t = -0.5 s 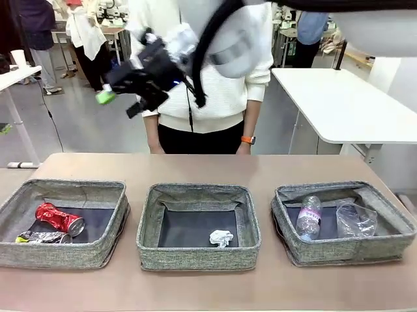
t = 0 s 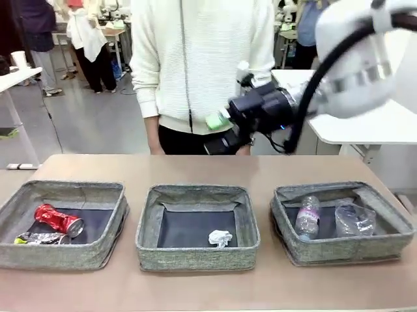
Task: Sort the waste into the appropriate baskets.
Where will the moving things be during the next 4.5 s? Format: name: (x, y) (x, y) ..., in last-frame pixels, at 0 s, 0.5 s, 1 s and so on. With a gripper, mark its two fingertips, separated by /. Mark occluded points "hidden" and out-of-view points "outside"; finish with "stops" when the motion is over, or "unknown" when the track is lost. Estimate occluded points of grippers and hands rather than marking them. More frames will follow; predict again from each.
robot's left gripper: outside/(14, 129) (8, 89)/(30, 136) (31, 111)/(52, 149) (23, 101)/(45, 142) stops
robot's right gripper: (206, 148)/(205, 123) (234, 176)/(239, 156) (234, 176)/(239, 156) (234, 176)/(239, 156) (246, 183)/(251, 162) (268, 159)/(275, 132) (341, 161)/(364, 130) (356, 161)/(381, 129) (352, 163)/(376, 132) (352, 163)/(376, 132)

